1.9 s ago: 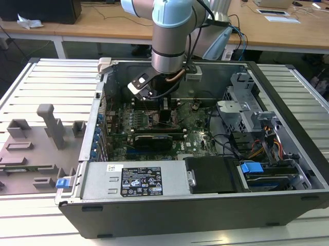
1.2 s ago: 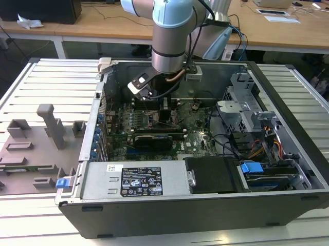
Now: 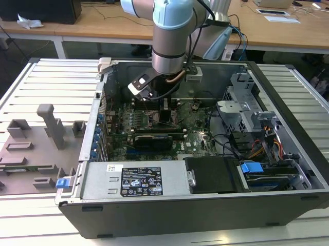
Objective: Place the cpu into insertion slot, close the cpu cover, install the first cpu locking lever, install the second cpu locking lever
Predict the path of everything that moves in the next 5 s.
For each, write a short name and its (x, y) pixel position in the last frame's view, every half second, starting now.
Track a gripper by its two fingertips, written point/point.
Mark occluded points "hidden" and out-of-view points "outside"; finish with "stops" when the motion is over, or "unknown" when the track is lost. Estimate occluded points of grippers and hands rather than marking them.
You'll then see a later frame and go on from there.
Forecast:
gripper: (162, 126)/(162, 114) (163, 121)/(162, 109) (163, 116)/(162, 109) (163, 111)/(163, 109) (163, 107)/(163, 107) (163, 103)/(163, 103) (164, 99)/(164, 99) (164, 99)/(164, 99) (165, 99)/(165, 99) (171, 99)/(171, 99) (176, 99)/(176, 99)

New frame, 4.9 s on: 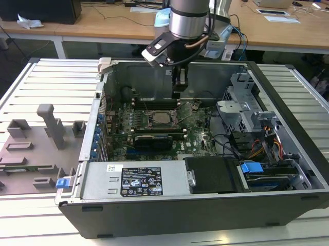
metal CPU socket cover: (183, 112) (183, 112) (183, 112) (183, 112) (183, 112) (183, 112) (183, 112) (181, 111) (178, 111) (175, 110) (172, 110)
gripper: (175, 99)/(175, 99) (181, 99)/(181, 99) (190, 99)/(190, 99) (196, 101)/(196, 101) (196, 104)/(196, 103) (196, 107)/(195, 107) (195, 107)/(195, 107) (192, 106)/(192, 106) (189, 106)/(189, 106) (185, 106)/(185, 106) (181, 106)/(180, 106)

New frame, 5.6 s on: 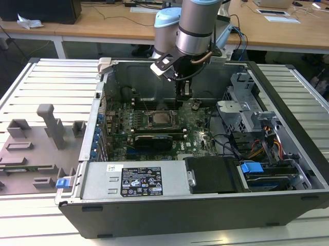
metal CPU socket cover: (169, 111) (162, 117) stops
gripper: (178, 106)/(178, 106) (177, 106)/(177, 106) (177, 106)/(177, 106) (176, 106)/(176, 106) (176, 106)/(176, 106) (175, 106)/(175, 106) (174, 107)/(174, 107) (174, 108)/(174, 107) (172, 108)/(172, 108) stops

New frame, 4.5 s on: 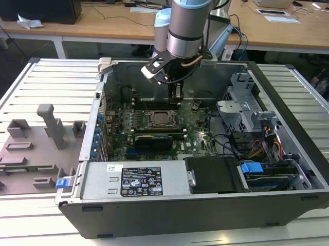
gripper: (171, 108)/(171, 108) (171, 108)/(171, 108) (170, 109)/(170, 109) (170, 110)/(170, 110) (170, 111)/(170, 110) (170, 112)/(170, 111) (170, 113)/(170, 113) (169, 114)/(169, 114) (169, 116)/(169, 116) (169, 116)/(169, 116) (168, 113)/(168, 113)

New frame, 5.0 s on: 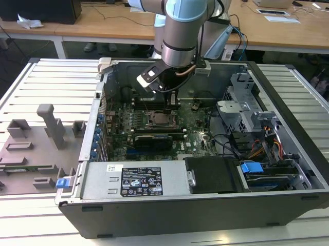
gripper: (168, 113)/(168, 113) (162, 113)/(162, 113) (156, 114)/(156, 114) (151, 115)/(151, 114) (150, 116)/(150, 116) (151, 117)/(151, 116) (158, 117)/(158, 117) (167, 117)/(167, 117) (168, 113)/(168, 112) (168, 112)/(168, 112) (159, 113)/(159, 113)

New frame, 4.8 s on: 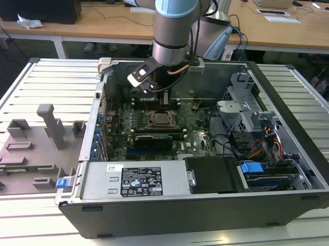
gripper: (164, 112)/(164, 112) (155, 113)/(155, 113) (152, 116)/(152, 116) (151, 117)/(151, 117) (159, 117)/(159, 117) (164, 115)/(164, 115) (165, 108)/(165, 108) (165, 100)/(165, 99) stops

